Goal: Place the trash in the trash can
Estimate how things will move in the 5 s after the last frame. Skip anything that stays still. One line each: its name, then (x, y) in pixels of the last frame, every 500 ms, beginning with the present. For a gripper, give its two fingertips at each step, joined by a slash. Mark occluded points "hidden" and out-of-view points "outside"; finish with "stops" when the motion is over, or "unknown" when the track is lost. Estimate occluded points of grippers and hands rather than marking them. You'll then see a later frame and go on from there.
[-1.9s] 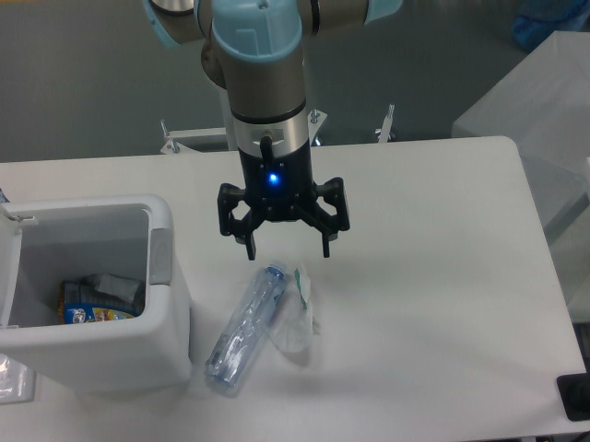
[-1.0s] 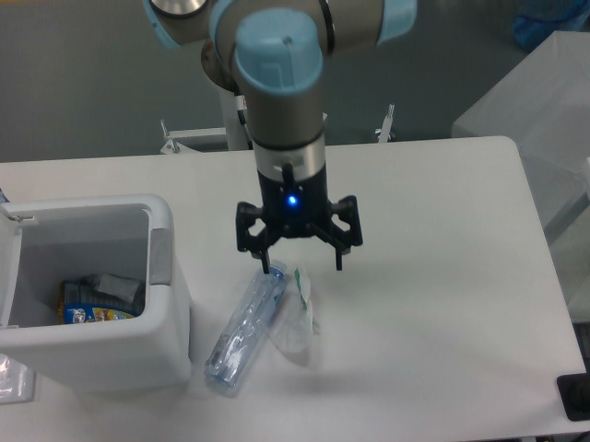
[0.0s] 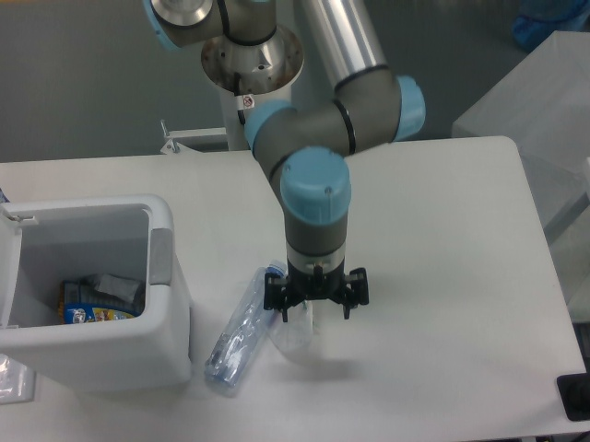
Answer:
white plastic wrapper: (296, 318) (296, 318) (297, 319) (298, 320) (301, 324) (293, 328) (265, 318) (163, 288) (65, 267) (88, 283) (123, 295)
gripper: (344, 314)/(288, 317) (340, 329)/(287, 331) (340, 331)/(288, 334) (325, 333)/(300, 334) (307, 337)/(303, 337) (300, 341)/(296, 341) (298, 326)/(294, 326) (189, 259)/(182, 257) (37, 257)/(28, 252) (43, 274)/(31, 269) (103, 292)/(27, 260)

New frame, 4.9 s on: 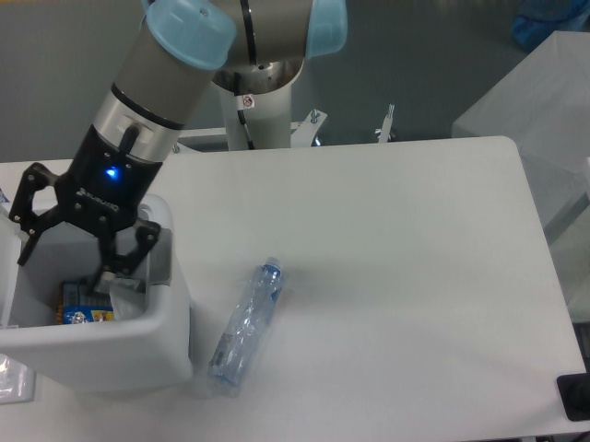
gripper: (84, 286)/(19, 256) (237, 305)/(162, 292) (326, 301)/(260, 305) (327, 270)/(271, 259) (316, 257)/(269, 238) (308, 262)/(263, 243) (292, 268)/(251, 248) (290, 272)/(248, 252) (289, 273)/(248, 252) (282, 271)/(254, 258) (284, 270)/(261, 261)

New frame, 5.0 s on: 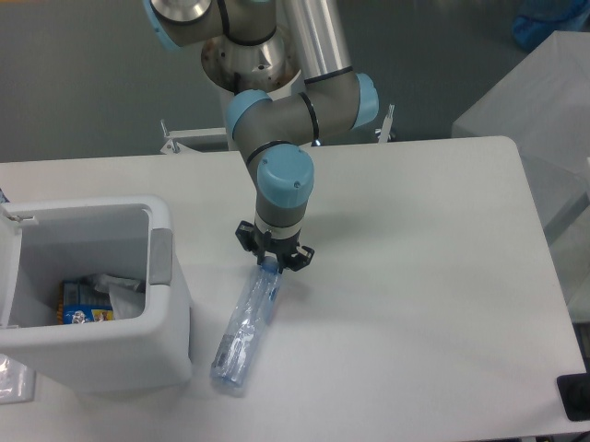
clear plastic bottle: (247, 327) (248, 329) (250, 331) (262, 331) (285, 347) (264, 355) (145, 330) (51, 308) (46, 297) (41, 287) (52, 287)
gripper: (284, 270)/(261, 261) (284, 272)/(266, 265) (283, 270)/(269, 264) (290, 269)/(278, 264) (315, 276)/(299, 272) (305, 276)/(286, 273) (211, 247)/(190, 240) (115, 245)/(96, 235) (104, 240)/(88, 230) (102, 243)/(81, 229) (108, 243)/(70, 219)

